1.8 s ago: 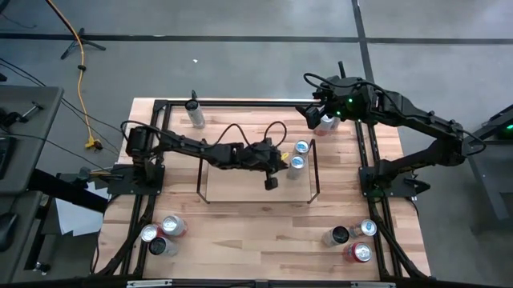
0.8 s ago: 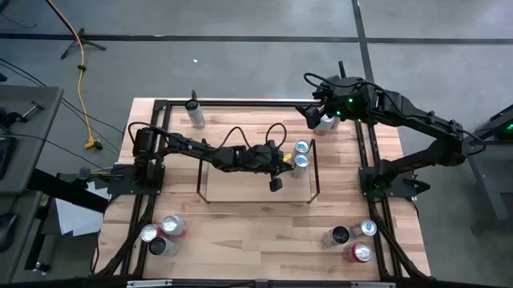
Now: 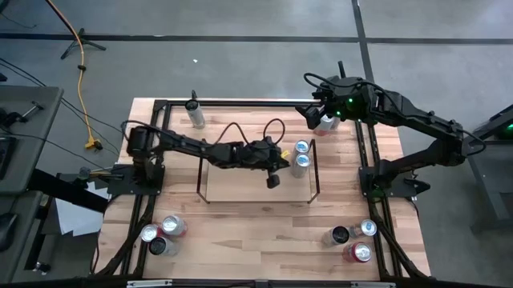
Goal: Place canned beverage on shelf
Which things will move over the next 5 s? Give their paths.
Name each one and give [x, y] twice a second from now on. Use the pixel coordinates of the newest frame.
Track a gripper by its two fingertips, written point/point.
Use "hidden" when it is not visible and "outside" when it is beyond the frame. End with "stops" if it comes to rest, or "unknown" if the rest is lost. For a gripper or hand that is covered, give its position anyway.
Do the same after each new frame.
robot's left gripper: [288, 163]/[288, 163] [262, 137]/[262, 137] [226, 129]/[226, 129] [212, 117]/[212, 117] [210, 113]/[211, 114] [206, 105]/[210, 113] [203, 101]/[210, 112] [204, 102]/[211, 114] [203, 101]/[210, 112] [207, 108]/[213, 119] [207, 109]/[213, 120]
robot's right gripper: [296, 107]/[311, 95] [296, 107]/[311, 95] [298, 110]/[313, 97] [300, 114]/[315, 100] [300, 114]/[315, 101] [299, 117]/[313, 103] [299, 118]/[313, 105] [308, 143]/[321, 134] [319, 126]/[338, 119] [331, 106]/[352, 105] [334, 104]/[353, 110]

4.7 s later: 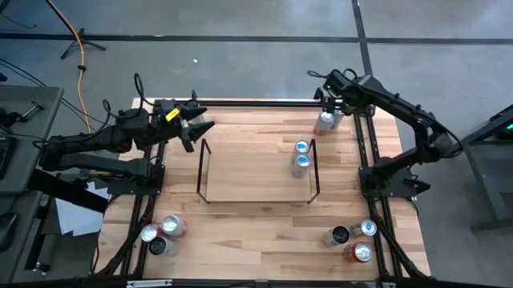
slim blue and silver can: [335, 118] [335, 118] [335, 117] [336, 117] [325, 111] [311, 103] [297, 95] [278, 124] [265, 142] [262, 145] [260, 143]
robot's left gripper: [208, 109]/[213, 121] [207, 108]/[213, 120] [205, 105]/[212, 116] [205, 105]/[212, 116] [202, 100]/[210, 111] [198, 91]/[206, 101] [211, 95]/[217, 107] [240, 118]/[241, 136] [252, 135]/[251, 152] [262, 147]/[259, 162] [260, 147]/[259, 155]
robot's right gripper: [334, 110]/[354, 113] [333, 103]/[350, 110] [332, 105]/[349, 114] [332, 109]/[348, 116] [337, 111]/[347, 114] [336, 93]/[348, 94] [296, 92]/[306, 87] [276, 125]/[282, 116] [263, 142]/[267, 131] [258, 147]/[262, 136] [259, 148]/[262, 136]

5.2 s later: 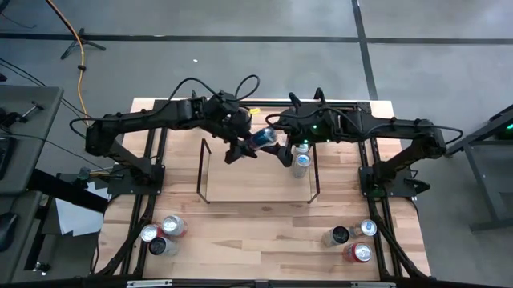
slim blue and silver can: [260, 140] [261, 140] [264, 143] [267, 142] [275, 151] [284, 174] [291, 192] hidden hidden hidden hidden
robot's left gripper: [255, 141]/[255, 149] [259, 144]/[260, 151] [264, 145]/[264, 153] [264, 143]/[265, 153] [243, 126]/[245, 143] [218, 99]/[223, 116] [208, 88]/[214, 106] [207, 85]/[213, 103] stops
robot's right gripper: [261, 149]/[267, 130] [267, 148]/[273, 129] [258, 150]/[265, 132] [260, 145]/[263, 135] [273, 142]/[276, 132] [287, 177]/[294, 169] [285, 183]/[296, 181] [283, 183]/[295, 182] [280, 184]/[296, 183] [283, 186]/[299, 184] [274, 179]/[289, 171]

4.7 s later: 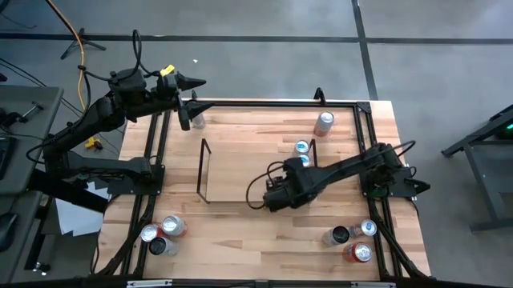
slim blue and silver can: hidden hidden [290, 187] [290, 187] [290, 188] [290, 188] [290, 187] [293, 185] [298, 181] stops
robot's right gripper: [283, 181]/[299, 179] [275, 186]/[282, 170] [290, 196]/[287, 179] [290, 190]/[286, 173] [292, 190]/[288, 174] [291, 192]/[290, 175] [290, 195]/[288, 179] [287, 193]/[288, 180] [299, 180]/[310, 173] stops

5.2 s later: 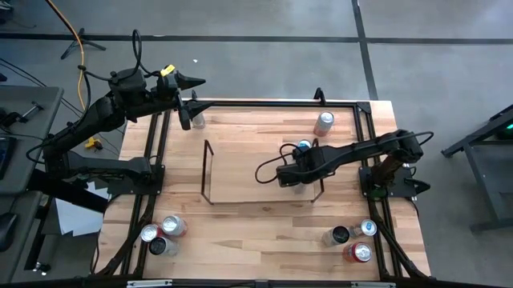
robot's left gripper: [206, 81]/[213, 100] [206, 81]/[213, 100] [206, 81]/[213, 100] [206, 81]/[213, 100] [206, 82]/[213, 99] [206, 81]/[213, 97] [206, 81]/[214, 97] [206, 81]/[214, 98] [202, 77]/[209, 94] [196, 84]/[203, 102] [213, 101]/[214, 117]
robot's right gripper: [293, 178]/[311, 174] [292, 179]/[312, 175] [298, 168]/[318, 167] [266, 167]/[282, 163] [277, 176]/[277, 176] [293, 174]/[293, 174] [292, 175]/[292, 175] [298, 177]/[298, 177] [285, 164]/[285, 164] [284, 139]/[284, 139] [300, 132]/[300, 132]

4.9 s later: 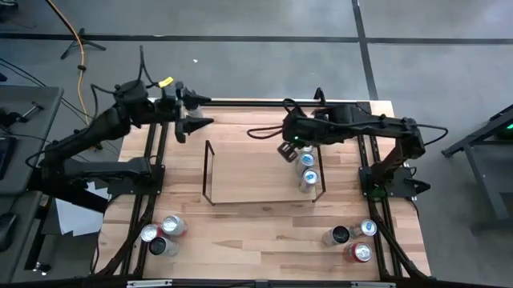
slim blue and silver can: [362, 229] [362, 229] [362, 229] [362, 229] [362, 229] [362, 229] [362, 229] [362, 229] hidden hidden [337, 189]
robot's left gripper: [212, 101]/[213, 118] [211, 95]/[211, 109] [210, 93]/[211, 106] [209, 93]/[210, 106] [209, 93]/[210, 106] [209, 93]/[210, 107] [209, 93]/[210, 107] stops
robot's right gripper: [291, 135]/[291, 135] [318, 127]/[318, 127] [315, 124]/[316, 122] [300, 140]/[305, 123] [323, 151]/[328, 141] [351, 199]/[368, 191] [363, 223]/[379, 210] [362, 232]/[378, 218] [357, 236]/[374, 222] [363, 234]/[372, 226] [353, 209]/[364, 202]

